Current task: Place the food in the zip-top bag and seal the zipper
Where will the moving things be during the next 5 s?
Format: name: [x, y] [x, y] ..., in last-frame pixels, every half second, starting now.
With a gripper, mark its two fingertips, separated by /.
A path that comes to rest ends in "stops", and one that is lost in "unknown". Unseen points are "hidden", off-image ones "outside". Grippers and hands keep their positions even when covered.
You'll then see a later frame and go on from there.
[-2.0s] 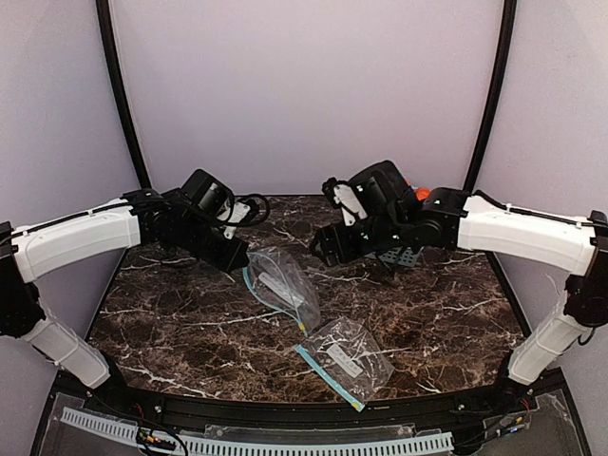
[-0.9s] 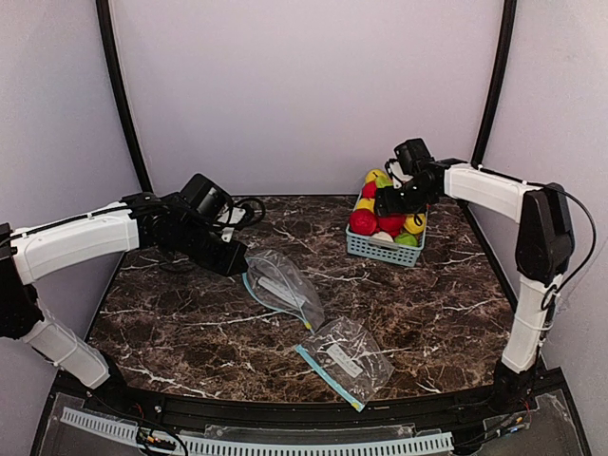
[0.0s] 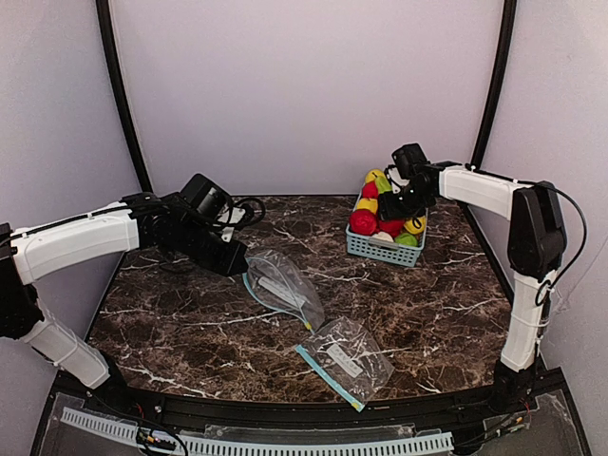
clear zip-top bag with blue zipper: [284, 288] [286, 288] [294, 290] [292, 289] [293, 287] [285, 284] [275, 282] [265, 280] [267, 278] [280, 283] [280, 287]
red apple: [390, 213] [400, 202] [362, 229] [287, 290] [273, 289] [277, 285] [282, 282] [286, 278] [284, 280] [284, 287] [280, 292]
left gripper: [246, 267]/[244, 271] [249, 268]/[247, 272] [259, 273]/[257, 275] [257, 276]/[255, 279] [257, 275]/[255, 278] [260, 273]/[258, 276] [264, 271]/[263, 273] [268, 268]/[267, 271] [265, 266]/[264, 269] [261, 266]/[260, 268] [261, 270]/[260, 273]
right gripper: [378, 208]/[385, 220] [389, 194]/[397, 205] [360, 218]/[357, 231] [294, 275]/[283, 295] [278, 274]/[266, 292] [280, 272]/[268, 289] [282, 270]/[273, 287] [284, 267]/[278, 285] [280, 266]/[286, 288] [285, 270]/[307, 288] [286, 276]/[303, 292]

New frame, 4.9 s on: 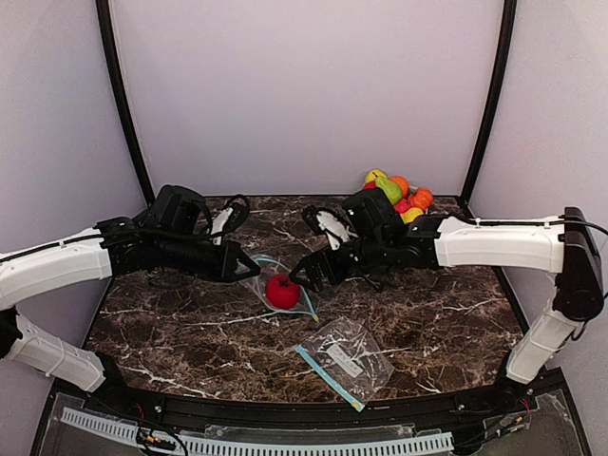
clear zip-top bag with blue zipper: [282, 287] [273, 287] [270, 282] [270, 276] [277, 281] [279, 285] [275, 285] stops
left gripper: [260, 270]/[259, 273] [263, 270]/[262, 273] [265, 264]/[264, 267] [267, 257]/[266, 259] [263, 261]/[262, 263] [250, 266]/[249, 268] [242, 265]/[241, 268] [240, 265]/[239, 268] [242, 266]/[241, 269] stops
right gripper: [291, 275]/[310, 290] [273, 279]/[285, 299] [270, 280]/[281, 300] [275, 278]/[287, 297] [274, 273]/[296, 290] [287, 257]/[318, 276] [336, 227]/[357, 248] [367, 210]/[376, 228] [360, 210]/[368, 228] [353, 213]/[361, 230] [351, 215]/[359, 229]

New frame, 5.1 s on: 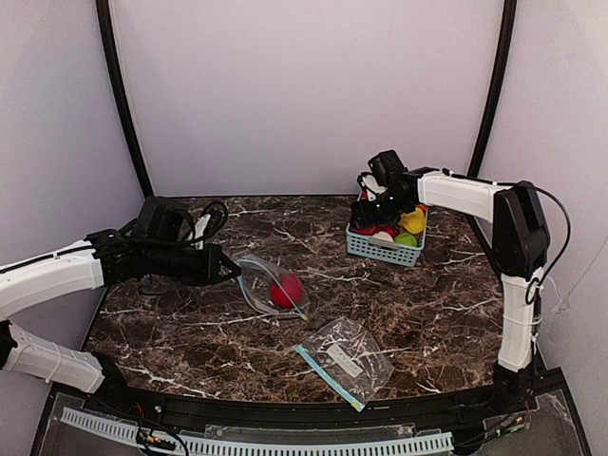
red pomegranate: [363, 221] [351, 227] [339, 232] [293, 272] [264, 283] [262, 281] [257, 277] hidden [256, 286] stops
right gripper: [351, 215]/[358, 229] [344, 219]/[345, 234] [337, 223]/[332, 239] [296, 261]/[286, 279] [266, 272]/[254, 291] [260, 269]/[252, 290] [247, 268]/[249, 292] [242, 273]/[250, 298] [247, 271]/[269, 295] [265, 271]/[287, 290] [335, 226]/[346, 244]

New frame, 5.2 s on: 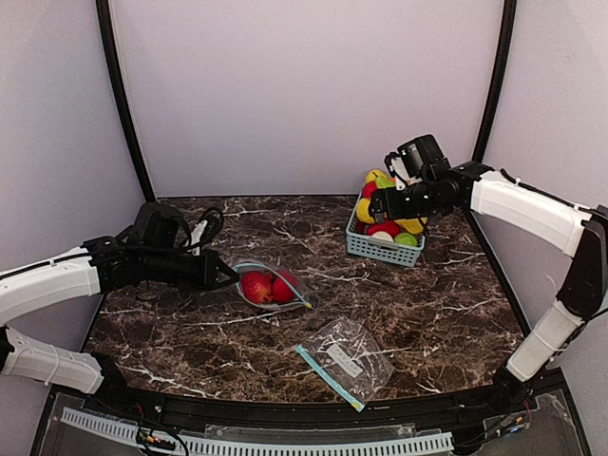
green pear: [388, 190] [388, 190] [388, 190] [388, 190] [389, 181] [362, 210] [312, 259] [274, 280] [261, 284] stops
right gripper: [370, 203]/[376, 221] [388, 182]/[394, 201] [381, 181]/[387, 198] [381, 182]/[387, 199] [384, 173]/[389, 190] [361, 202]/[359, 218] [317, 251]/[307, 266] [278, 271]/[269, 288] [267, 273]/[263, 291] [282, 266]/[286, 283] [296, 259]/[309, 276]

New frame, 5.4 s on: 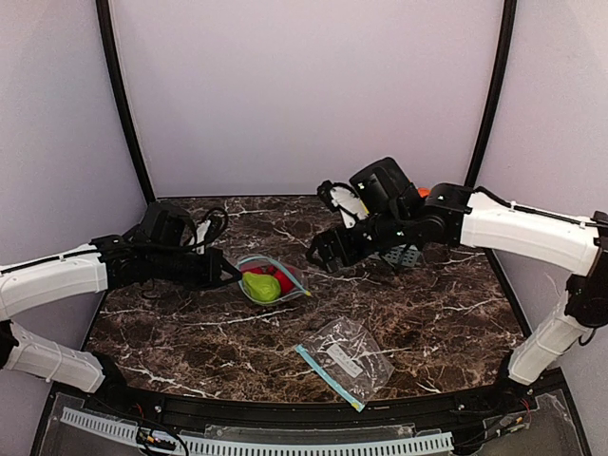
small pinkish-red fruit: hidden [399, 208] [399, 208] [399, 208] [399, 208] [399, 208] [399, 208] [399, 208] [398, 206] [403, 185] [352, 215]
right gripper: [307, 254]/[326, 271] [376, 222]/[383, 239] [388, 199]/[395, 217] [396, 186]/[402, 203] [395, 187]/[401, 203] [393, 189]/[400, 204] [387, 193]/[396, 207] [385, 198]/[393, 212] [385, 196]/[392, 209] [391, 175]/[399, 189] [345, 204]/[345, 218]

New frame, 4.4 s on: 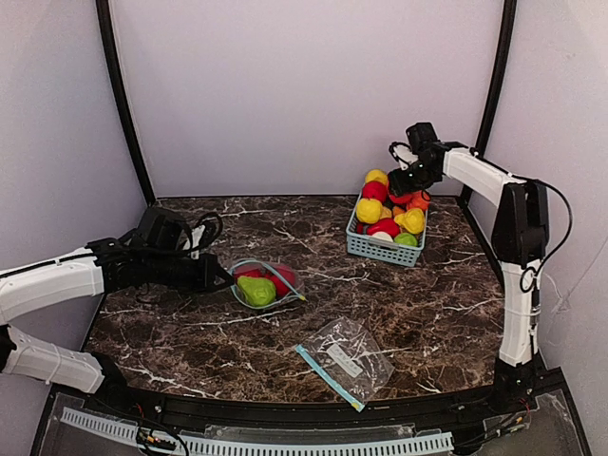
clear zip-top bag with blue zipper: [266, 284] [266, 284] [266, 284] [263, 282] [259, 281] [253, 281] stops
red apple: [280, 279] [280, 279] [280, 279] hidden hidden hidden hidden [265, 277] stops
red pomegranate: [250, 281] [250, 281] [250, 281] [248, 282] [245, 283] [240, 287] stops
small pinkish-red fruit: [400, 193] [366, 206] [299, 253] [269, 266] [250, 274] [247, 273] stops
left gripper: [235, 280]/[234, 283] [234, 279]/[233, 282] [235, 279]/[234, 282] [234, 279]/[233, 282] [233, 280]/[232, 283] [232, 280]/[231, 283] [229, 277]/[228, 280] [225, 276]/[224, 278] stops
right gripper: [389, 182]/[397, 196] [358, 195]/[359, 208] [298, 240]/[288, 254] [268, 253]/[257, 267] [246, 261]/[237, 275] [237, 266]/[237, 281] [235, 272]/[253, 293] [269, 273]/[292, 291] [289, 290]/[305, 305] [288, 289]/[299, 300] [288, 284]/[290, 288]

